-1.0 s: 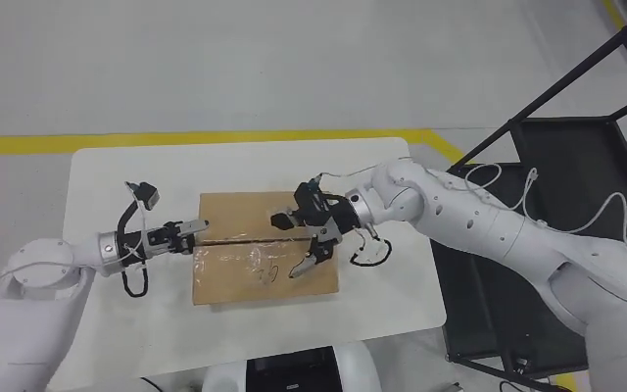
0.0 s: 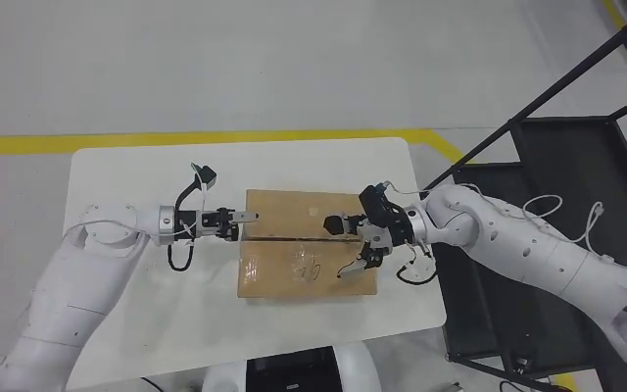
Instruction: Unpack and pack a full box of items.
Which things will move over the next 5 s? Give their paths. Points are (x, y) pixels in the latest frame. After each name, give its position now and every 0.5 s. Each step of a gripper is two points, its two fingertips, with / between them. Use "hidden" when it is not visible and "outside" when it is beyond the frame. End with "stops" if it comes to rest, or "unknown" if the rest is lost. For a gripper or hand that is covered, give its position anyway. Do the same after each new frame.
brown cardboard box: (308, 245) (308, 245) (308, 245) (308, 245) (308, 245) (304, 240) (298, 231) stops
robot's left gripper: (244, 229)/(256, 215) (244, 229)/(256, 215) (244, 229)/(256, 215) (245, 228)/(257, 215) (244, 229)/(256, 216) (241, 231)/(254, 220) (239, 236)/(250, 224) (234, 235)/(243, 221) (227, 227)/(235, 212) (227, 220)/(235, 204) (231, 220)/(240, 203)
robot's right gripper: (342, 280)/(325, 223) (335, 286)/(311, 246) (371, 222)/(348, 233) (358, 228)/(341, 240) (337, 230)/(317, 243) (303, 235)/(292, 244) (282, 226)/(277, 233) (271, 233)/(270, 237) (249, 255)/(251, 253) (231, 260)/(238, 258) (228, 260)/(225, 258)

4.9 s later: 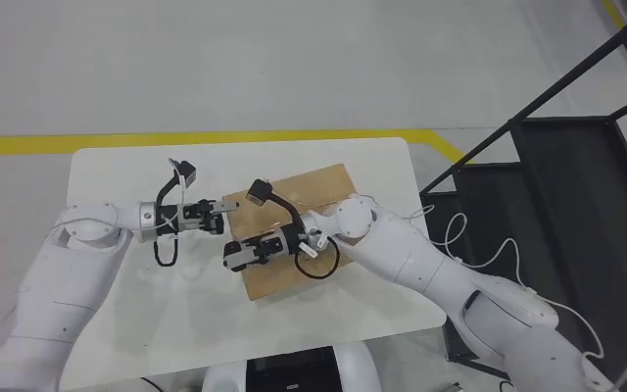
robot's left gripper: (229, 222)/(237, 204) (228, 213)/(235, 196) (219, 209)/(220, 192) (206, 228)/(199, 214) (207, 228)/(200, 214) (157, 211)/(135, 198) (141, 218)/(113, 206) stops
robot's right gripper: (229, 263)/(227, 259) (229, 250)/(236, 250) (225, 246)/(232, 246) (241, 231)/(231, 230) (254, 240)/(241, 236) (254, 240)/(241, 237) (230, 233)/(237, 235) (214, 241)/(238, 246) (245, 217)/(231, 230) (351, 188)/(312, 184) (360, 179)/(321, 177)

